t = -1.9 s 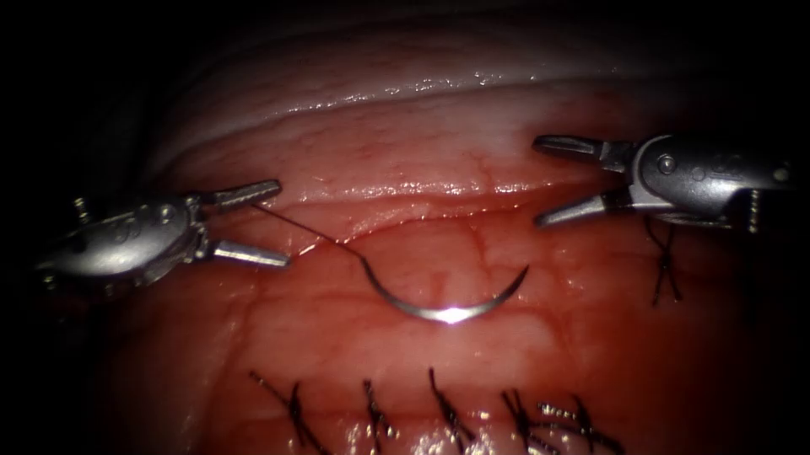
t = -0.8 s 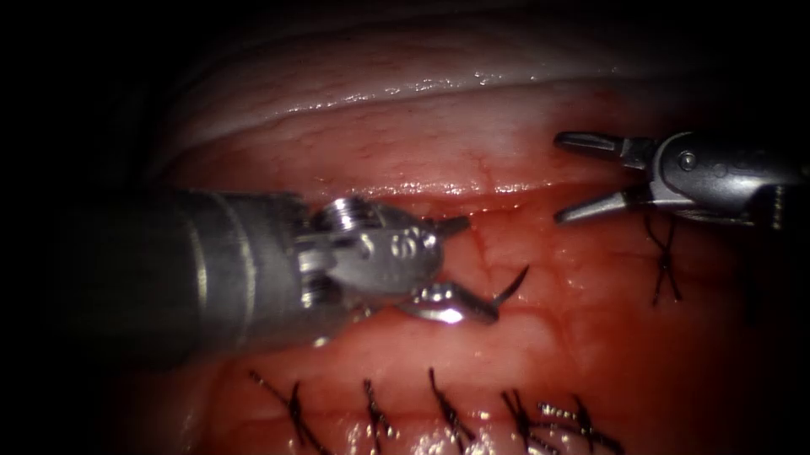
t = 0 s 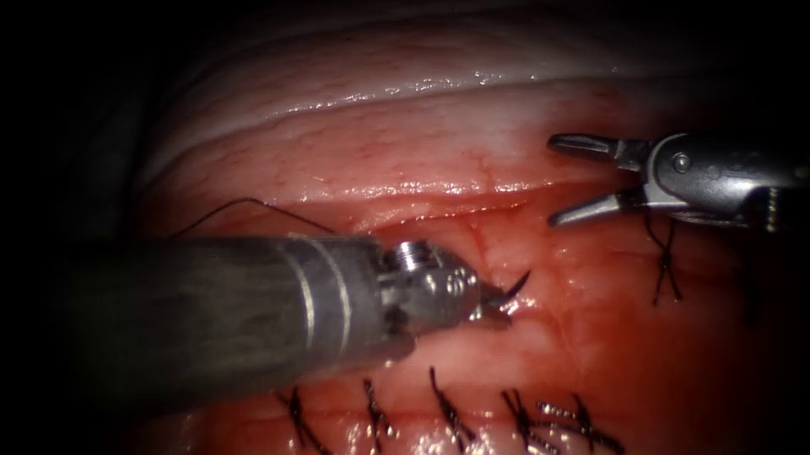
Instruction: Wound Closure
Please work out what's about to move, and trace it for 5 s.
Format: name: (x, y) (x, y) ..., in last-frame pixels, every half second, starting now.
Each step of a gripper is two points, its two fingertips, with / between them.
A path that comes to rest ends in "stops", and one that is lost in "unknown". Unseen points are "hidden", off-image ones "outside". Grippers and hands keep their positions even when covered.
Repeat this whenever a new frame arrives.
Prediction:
curved suture needle: (447, 305) (429, 275) (410, 254) (428, 239) (439, 235) (457, 250) (440, 263) (449, 224) (452, 206) (416, 211) (330, 203)
black suture thread: (259, 210) (259, 146) (263, 92) (301, 53) (314, 44) (333, 51) (320, 53) (314, 53) (294, 61) (258, 76) (209, 78)
left gripper: (505, 294)/(510, 322) (492, 290)/(492, 315) (475, 297)/(470, 322) (486, 289)/(478, 313) (491, 294)/(482, 320) (513, 318)/(501, 344) (519, 268)/(481, 378) (501, 221)/(472, 379) (396, 226)/(394, 382) (301, 306)/(305, 321) (295, 304)/(298, 317)
right gripper: (548, 142)/(551, 221) (540, 142)/(539, 204) (518, 135)/(514, 171) (464, 143)/(472, 200) (429, 171)/(451, 219) (391, 188)/(416, 236) (392, 224)/(399, 236) (414, 182)/(415, 191) (419, 168)/(421, 177) (381, 160)/(383, 175) (290, 145)/(291, 165)

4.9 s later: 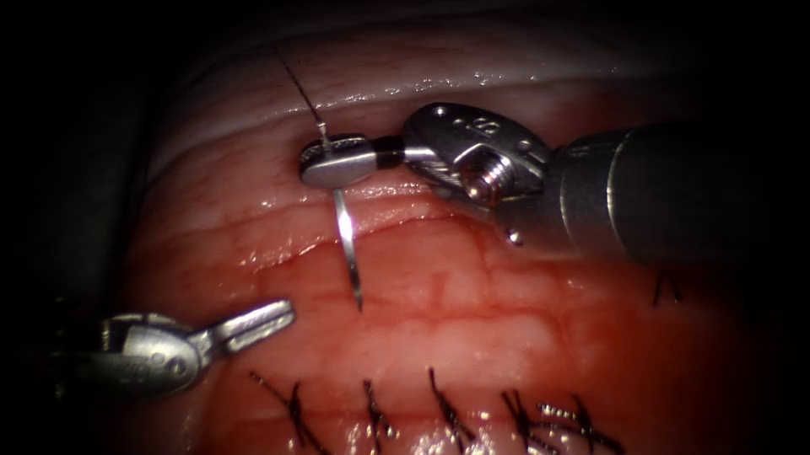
curved suture needle: (340, 215) (289, 158) (291, 143) (284, 142) (283, 147) (295, 147) (303, 132) (309, 140) (315, 154) (314, 162) (313, 174)
black suture thread: (215, 76) (184, 88) (165, 95) (161, 99) (158, 107) (165, 113) (174, 106) (177, 118) (189, 147) (197, 179) (202, 209)
left gripper: (290, 305)/(294, 317) (314, 302)/(316, 316) (334, 326)/(338, 340) (333, 331)/(336, 347) (331, 334)/(334, 352) (329, 334)/(333, 354) (329, 334)/(333, 354) (329, 334)/(333, 354) (329, 335)/(333, 354) (330, 335)/(334, 354) (337, 318)/(343, 342)
right gripper: (300, 157)/(301, 178) (248, 96)/(249, 114) (246, 88)/(248, 109) (238, 92)/(242, 113) (237, 99)/(241, 122) (250, 96)/(252, 121) (261, 78)/(264, 103) (267, 85)/(269, 111) (275, 107)/(277, 132) (274, 119)/(276, 144) (273, 132)/(275, 157)

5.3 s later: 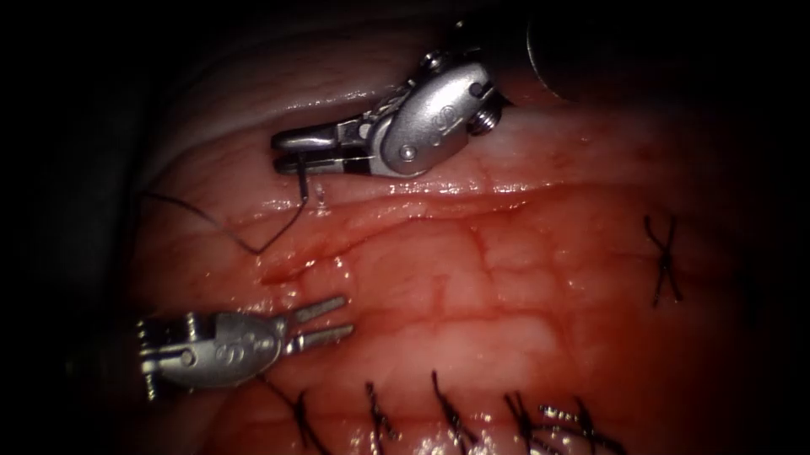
curved suture needle: (313, 183) (320, 220) (334, 246) (330, 257) (331, 263) (332, 268) (332, 268) (327, 270) (321, 296) (320, 282) (319, 259)
black suture thread: (205, 224) (215, 253) (221, 225) (220, 209) (217, 204) (216, 194) (218, 164) (215, 148) (208, 162) (205, 147) (204, 126)
left gripper: (344, 301)/(352, 330) (342, 294)/(349, 326) (344, 288)/(351, 318) (338, 315)/(344, 345) (339, 322)/(345, 352) (340, 328)/(345, 358) (340, 328)/(344, 361) (337, 336)/(343, 367) (337, 337)/(343, 368) (342, 339)/(347, 369) (349, 341)/(351, 371)
right gripper: (272, 142)/(275, 166) (283, 181)/(285, 203) (305, 192)/(304, 217) (301, 203)/(300, 229) (303, 212)/(302, 237) (306, 218)/(304, 243) (309, 218)/(308, 241) (301, 222)/(300, 245) (296, 269)/(297, 287) (292, 250)/(292, 267) (287, 214)/(287, 232)

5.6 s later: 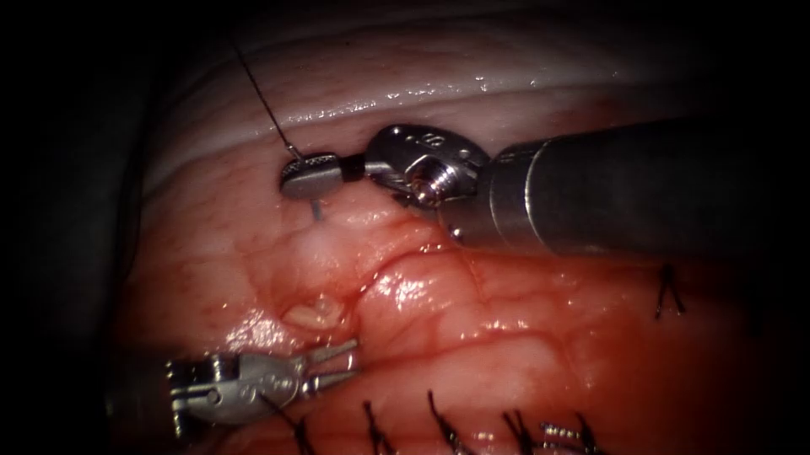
curved suture needle: (318, 231) (318, 238) (314, 270) (317, 265) (323, 249) (326, 245) (328, 248) (327, 236) (320, 163) (312, 90) (320, 114)
black suture thread: (202, 101) (197, 106) (186, 128) (200, 119) (220, 102) (233, 109) (240, 133) (248, 154) (253, 166) (257, 178) (263, 186)
left gripper: (357, 344)/(357, 373) (356, 343)/(357, 373) (349, 346)/(352, 375) (346, 318)/(353, 351) (345, 282)/(357, 321) (349, 274)/(359, 312) (358, 284)/(362, 317) (364, 278)/(363, 307) (362, 207)/(363, 236) (360, 136)/(362, 166) (370, 168)/(373, 196)
right gripper: (282, 172)/(281, 190) (284, 195)/(286, 211) (278, 242)/(282, 255) (291, 222)/(298, 239) (309, 183)/(320, 208) (327, 167)/(337, 193) (343, 166)/(351, 189) (357, 166)/(362, 186) (359, 167)/(363, 186) (360, 168)/(364, 186) (368, 156)/(374, 172)

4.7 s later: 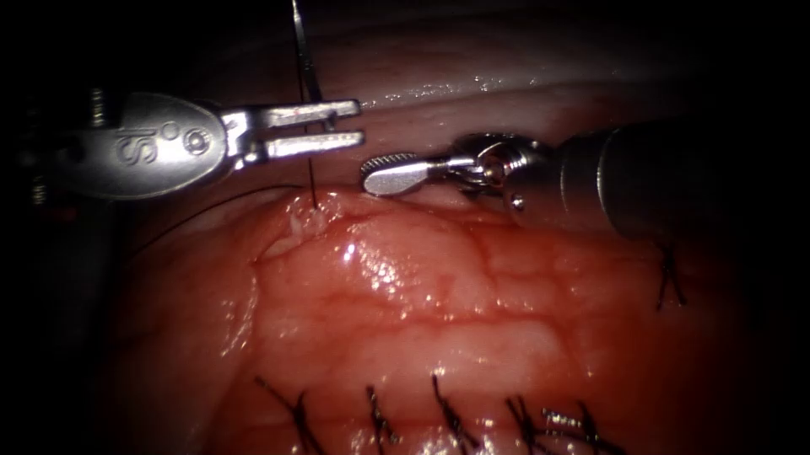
curved suture needle: (309, 61) (328, 149) (343, 194) (356, 210) (365, 221) (364, 216) (376, 173) (373, 174) (364, 186) (333, 200) (328, 213)
black suture thread: (259, 183) (266, 188) (270, 191) (272, 193) (270, 194) (270, 193) (278, 185) (278, 185) (276, 189) (268, 197) (263, 204)
left gripper: (359, 107)/(362, 138) (378, 209)/(381, 234) (392, 258)/(396, 282) (405, 273)/(409, 297) (416, 287)/(419, 311) (394, 291)/(397, 312) (326, 275)/(327, 291) (323, 246)/(311, 263) (304, 269)/(298, 286) (324, 271)/(305, 312) (327, 267)/(307, 318)
right gripper: (361, 168)/(364, 186) (373, 148)/(380, 162) (364, 158)/(372, 171) (340, 189)/(349, 200) (321, 208)/(328, 219) (318, 206)/(321, 213) (329, 150)/(332, 156) (325, 147)/(329, 155) (317, 150)/(319, 160) (292, 144)/(290, 164) (288, 161)/(286, 184)

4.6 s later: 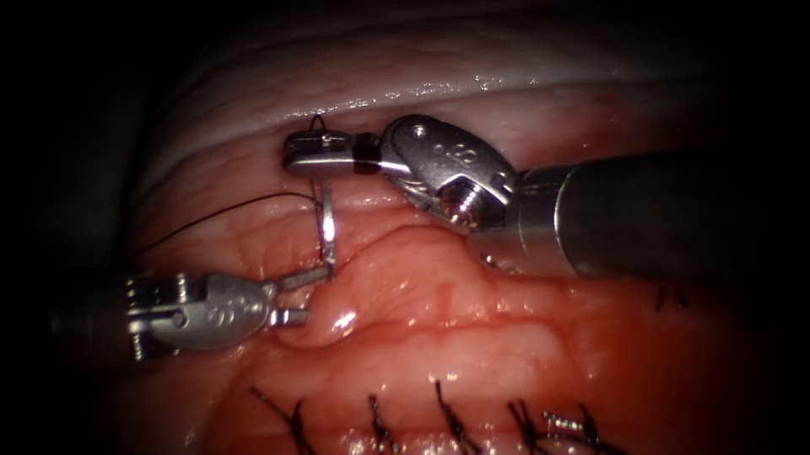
curved suture needle: (325, 203) (329, 215) (333, 227) (331, 244) (326, 246) (328, 232) (327, 220) (325, 215) (323, 221) (323, 230) (320, 259)
black suture thread: (266, 198) (263, 205) (259, 212) (257, 216) (254, 215) (255, 209) (253, 205) (253, 203) (253, 205) (253, 209) (248, 220)
left gripper: (330, 269)/(308, 317) (327, 266)/(307, 318) (323, 263)/(306, 320) (315, 267)/(303, 320) (292, 267)/(302, 316) (310, 319)/(321, 345) (353, 354)/(361, 370) (351, 348)/(358, 365) (351, 336)/(357, 353) (347, 340)/(351, 358) (329, 360)/(337, 372)
right gripper: (286, 143)/(283, 164) (289, 165)/(287, 189) (291, 187)/(290, 214) (287, 220)/(288, 247) (282, 215)/(283, 243) (284, 192)/(285, 215) (282, 171)/(282, 192) (281, 169)/(281, 190) (280, 177)/(278, 193) (280, 192)/(280, 206) (272, 229)/(272, 244)

